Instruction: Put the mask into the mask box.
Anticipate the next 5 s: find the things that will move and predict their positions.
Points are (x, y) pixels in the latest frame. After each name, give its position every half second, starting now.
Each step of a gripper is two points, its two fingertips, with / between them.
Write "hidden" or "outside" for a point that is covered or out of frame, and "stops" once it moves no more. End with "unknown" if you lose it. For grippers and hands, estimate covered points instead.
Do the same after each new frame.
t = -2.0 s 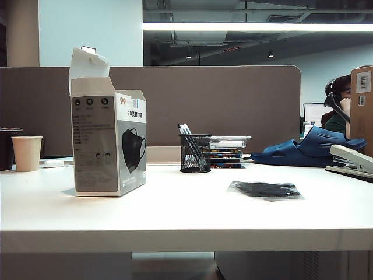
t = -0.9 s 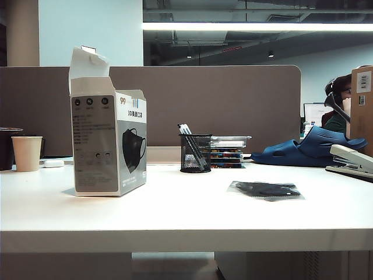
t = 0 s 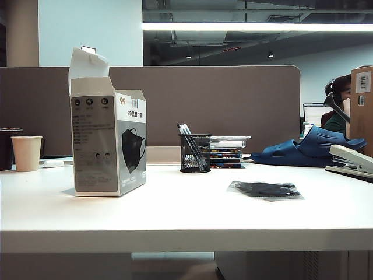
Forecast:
black mask in clear wrapper: (266, 190) (266, 190) (266, 190) (265, 190) (264, 189) (255, 187) (232, 163) (201, 108) (181, 85) (173, 74) (160, 57)
grey and white mask box: (108, 134) (108, 134) (108, 134) (108, 134) (108, 134) (108, 134) (108, 134) (108, 134) (108, 134) (108, 134) (117, 135)
robot's left gripper: outside outside outside outside outside outside outside (44, 31)/(54, 29) (55, 39)/(66, 37) (67, 57)/(77, 55) (77, 58)/(78, 58)
robot's right gripper: outside outside (284, 75)/(325, 91) (252, 148)/(298, 157) (252, 188)/(298, 188) (263, 188)/(274, 188) (239, 176)/(241, 177) (208, 111)/(210, 112) (190, 89)/(192, 91) (185, 86)/(187, 87) (167, 57)/(168, 59)

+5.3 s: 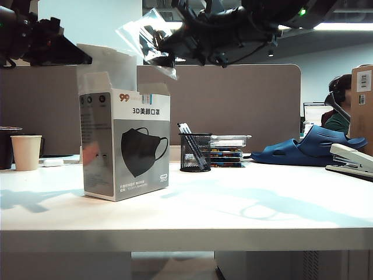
black mask in clear wrapper: (152, 45) (128, 57) (129, 68) (123, 69) (116, 72) hidden hidden hidden hidden hidden hidden
grey and white mask box: (124, 135) (129, 135) (130, 135) (127, 135) (121, 136) (112, 134) (99, 133) (85, 134) stops
robot's left gripper: (85, 56)/(85, 56) (88, 55)/(89, 54) (91, 53)/(91, 53) (82, 58)/(83, 58) (82, 58)/(83, 57) (72, 60)/(73, 60) (55, 60)/(57, 60) (45, 61)/(69, 61) (34, 20)/(63, 19) outside outside
robot's right gripper: (160, 49)/(162, 50) (137, 68)/(139, 69) (139, 84)/(141, 85) (129, 72)/(143, 78) (130, 87)/(146, 95) (126, 67)/(143, 80) (148, 84)/(149, 84) (194, 45)/(195, 45) (246, 16)/(248, 17) outside outside

